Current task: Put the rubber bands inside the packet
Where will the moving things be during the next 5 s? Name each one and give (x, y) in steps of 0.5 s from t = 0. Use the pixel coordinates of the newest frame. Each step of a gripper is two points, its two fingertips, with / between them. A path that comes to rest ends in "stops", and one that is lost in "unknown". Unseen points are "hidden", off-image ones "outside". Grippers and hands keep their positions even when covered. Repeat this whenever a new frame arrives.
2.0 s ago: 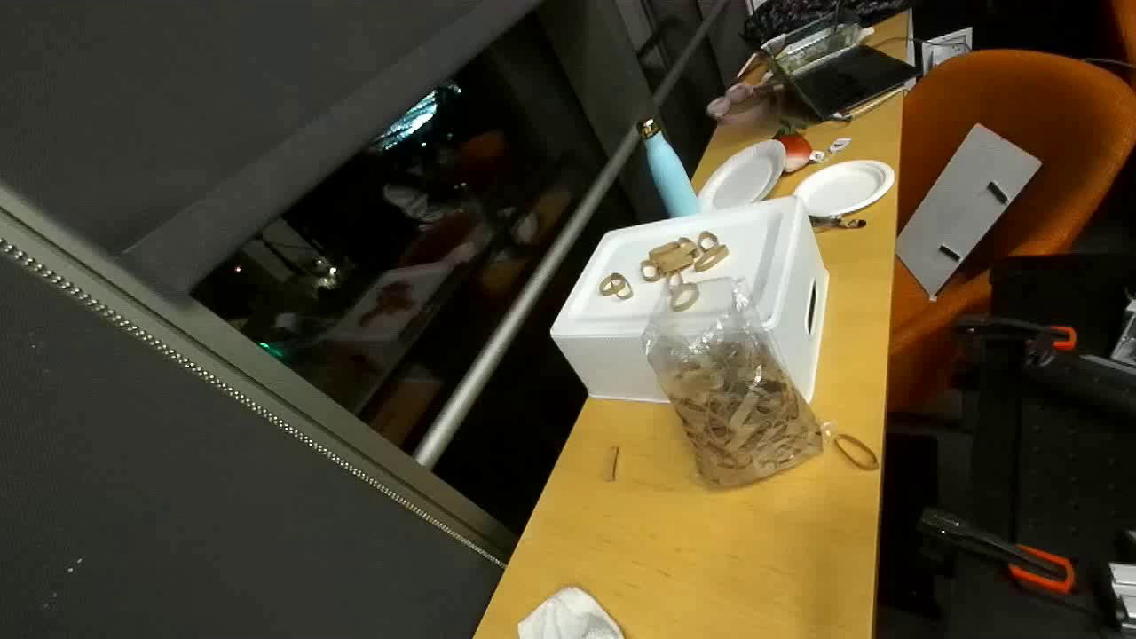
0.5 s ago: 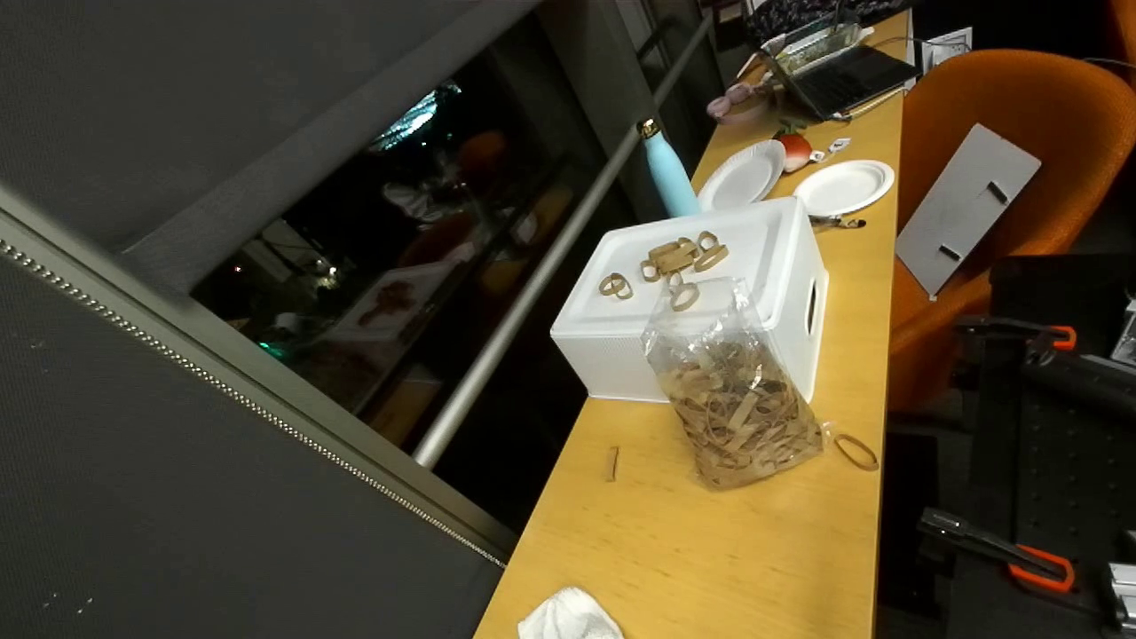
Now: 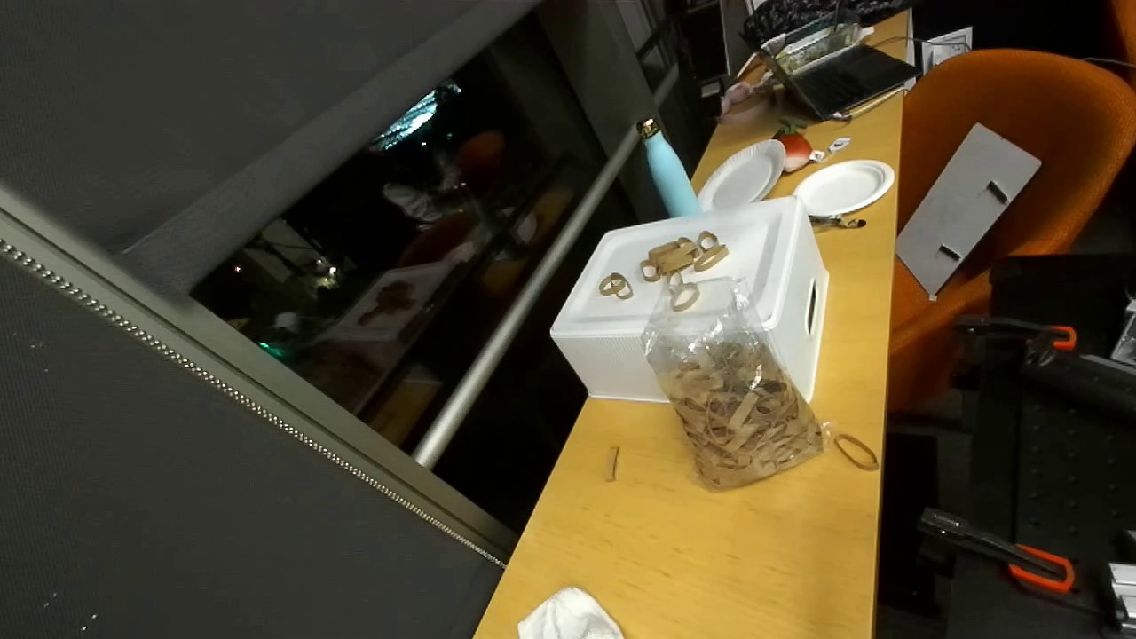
bundle of tan rubber bands: (673, 257) (673, 257) (673, 257) (673, 257) (673, 257) (673, 257) (675, 259) (675, 257) (659, 247) (639, 235) (659, 264)
gripper: (694, 88)/(710, 118) (689, 131)/(704, 155) (698, 183)/(713, 203) (694, 207)/(709, 227) (686, 231)/(703, 251) (682, 238)/(698, 257) (685, 245)/(696, 259) (688, 255)/(690, 258) (670, 248)/(671, 249) (650, 232)/(650, 233) (676, 263)/(677, 264)

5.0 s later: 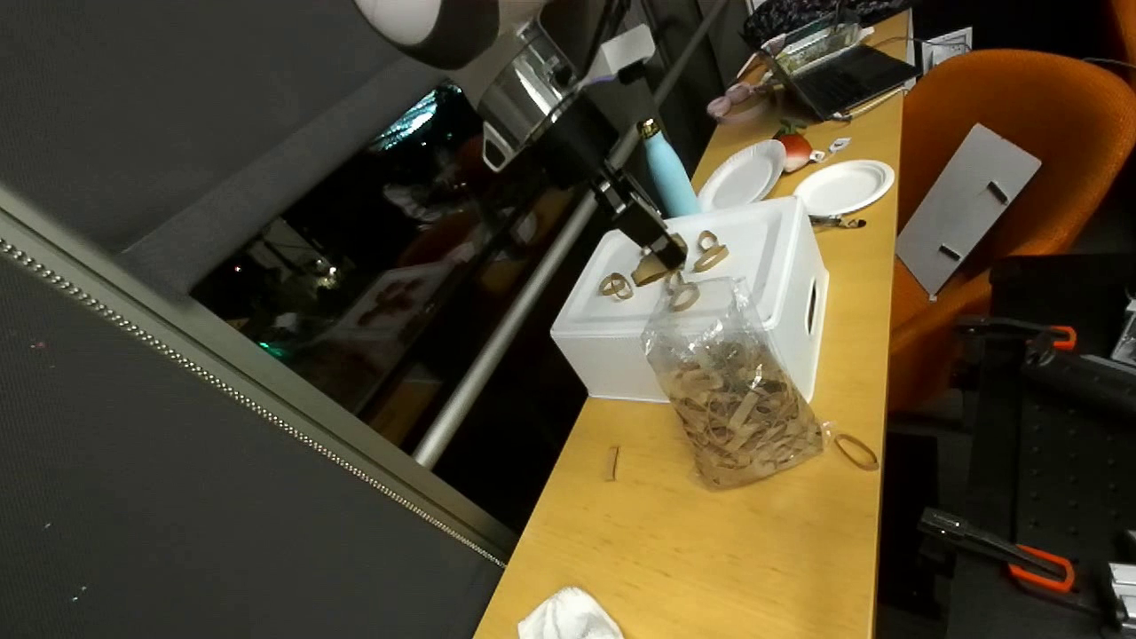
bundle of tan rubber bands: (659, 264) (690, 281) (705, 293) (713, 356) stops
gripper: (676, 263)/(677, 264) (710, 279)/(710, 280) (722, 290)/(723, 292) (704, 282)/(716, 299) (676, 222)/(697, 253) (689, 192)/(709, 228) (678, 230)/(705, 260) (681, 258)/(714, 283) (669, 257)/(705, 280) (653, 260)/(688, 281) (645, 271)/(679, 291)

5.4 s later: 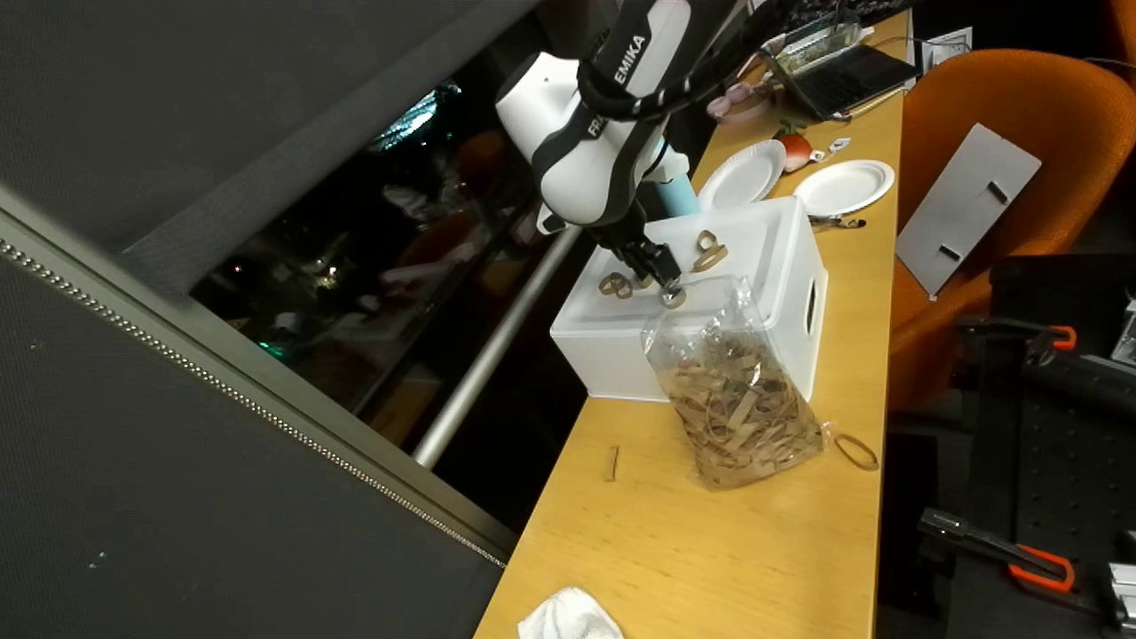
tan rubber band: (673, 296) (662, 291) (659, 293) (660, 295) (639, 288) (637, 286) (655, 289) (681, 307) (698, 336) (705, 348) (705, 348)
tan rubber band: (671, 282) (671, 273) (668, 275) (671, 278) (652, 266) (652, 258) (670, 258) (694, 283) (708, 325) (714, 343) (714, 343)
tan rubber band: (644, 279) (653, 277) (655, 278) (658, 280) (638, 273) (637, 267) (655, 268) (679, 290) (694, 329) (699, 344) (699, 344)
gripper: (649, 278)/(674, 293) (660, 285)/(666, 288) (659, 287)/(661, 288) (663, 293)/(664, 293) (646, 284)/(647, 285) (625, 270)/(626, 271) (658, 275)/(660, 276) (689, 294)/(691, 296) (681, 297)/(698, 309) (648, 245)/(682, 272) (648, 172)/(676, 202)

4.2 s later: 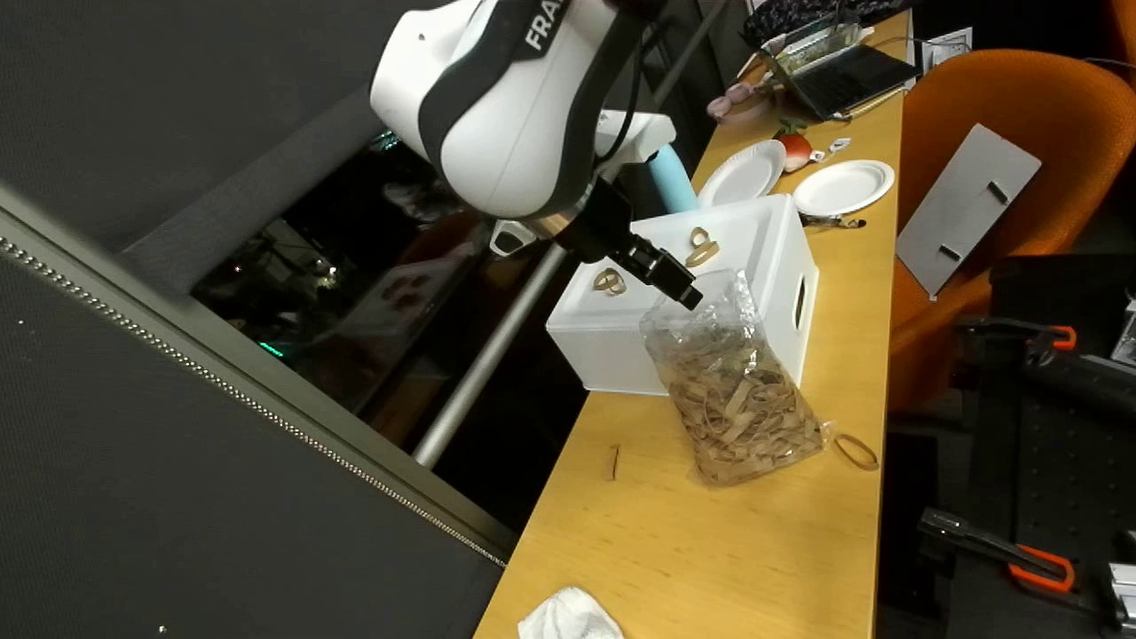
tan rubber band: (698, 238) (698, 238) (698, 238) (698, 238) (698, 238) (698, 239) (698, 240) (698, 243) (691, 248) (688, 256) (685, 264)
gripper: (668, 285)/(693, 303) (643, 211)/(675, 240) (660, 170)/(686, 201) (677, 188)/(702, 222) (693, 209)/(713, 243) (706, 212)/(722, 245) (701, 219)/(714, 251) (697, 229)/(707, 255) (696, 244)/(699, 251) (692, 256)/(693, 257) (691, 261)/(692, 263)

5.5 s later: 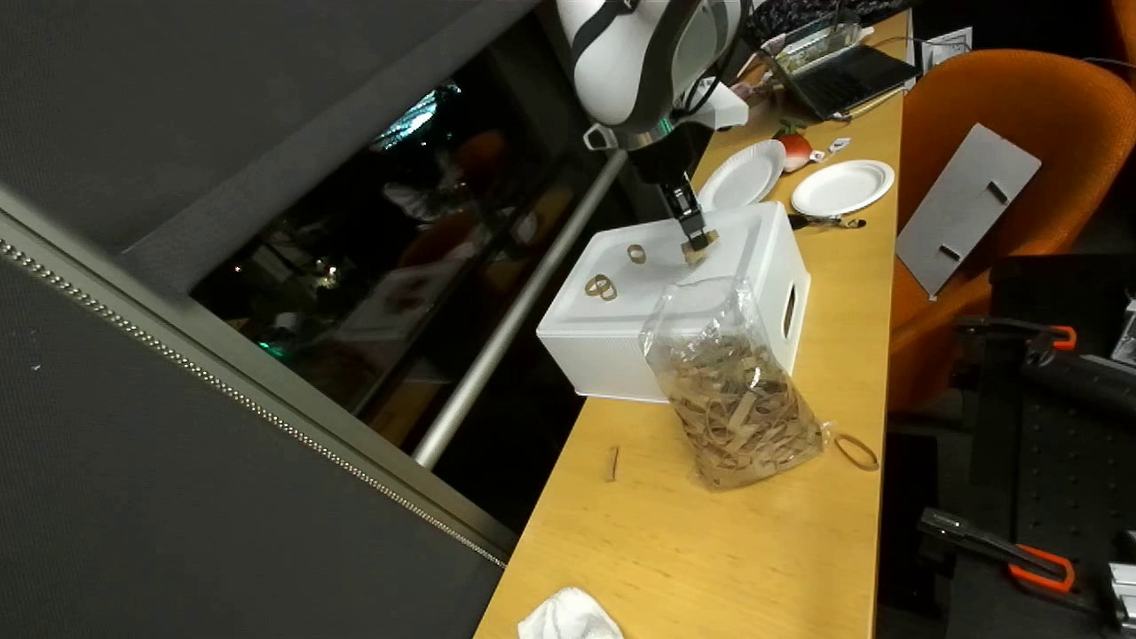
long tan rubber band: (699, 243) (668, 258) (648, 298) (668, 306) (697, 302) (719, 305) (719, 348) stops
tan rubber band: (694, 254) (662, 269) (645, 311) (666, 321) (693, 321) (699, 343) stops
gripper: (701, 246)/(701, 247) (668, 261)/(669, 262) (646, 304)/(647, 306) (668, 314)/(669, 316) (695, 307)/(697, 309) (691, 287)/(711, 309) (679, 237)/(710, 273) (668, 180)/(694, 216) (649, 159)/(664, 197) (628, 190)/(635, 228) (618, 212)/(624, 243)

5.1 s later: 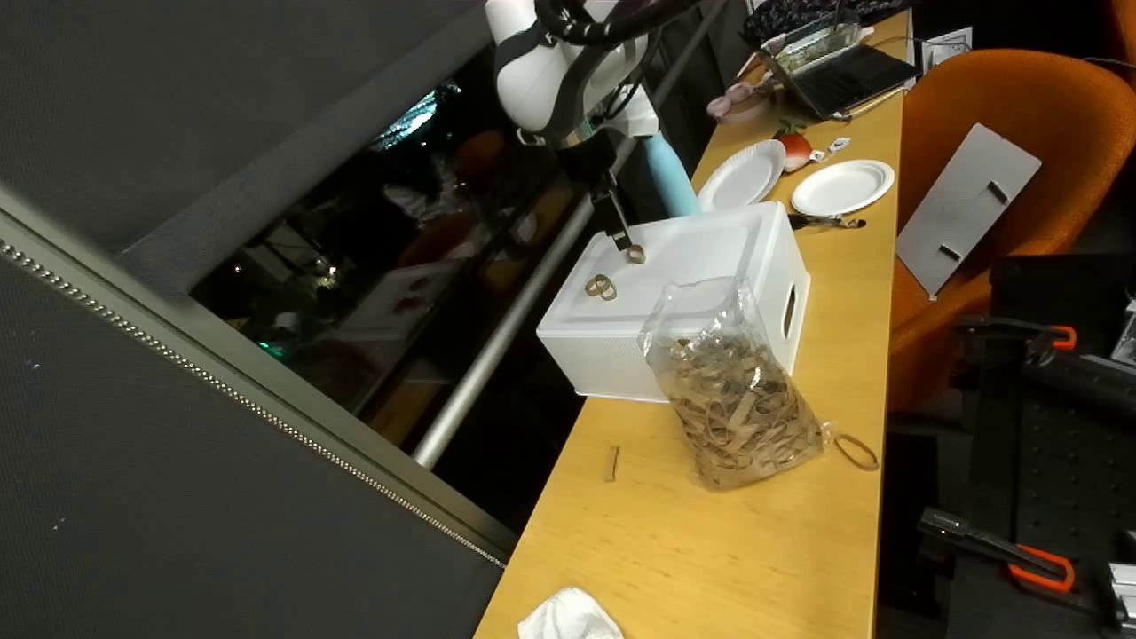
gripper: (620, 218)/(625, 247) (632, 238)/(638, 263) (631, 241)/(638, 265) (634, 247)/(641, 271) (637, 254)/(647, 278) (637, 258)/(646, 277) (626, 275)/(629, 280) (593, 282)/(593, 282) (602, 272)/(602, 273) (629, 262)/(629, 262) (617, 270)/(618, 273)

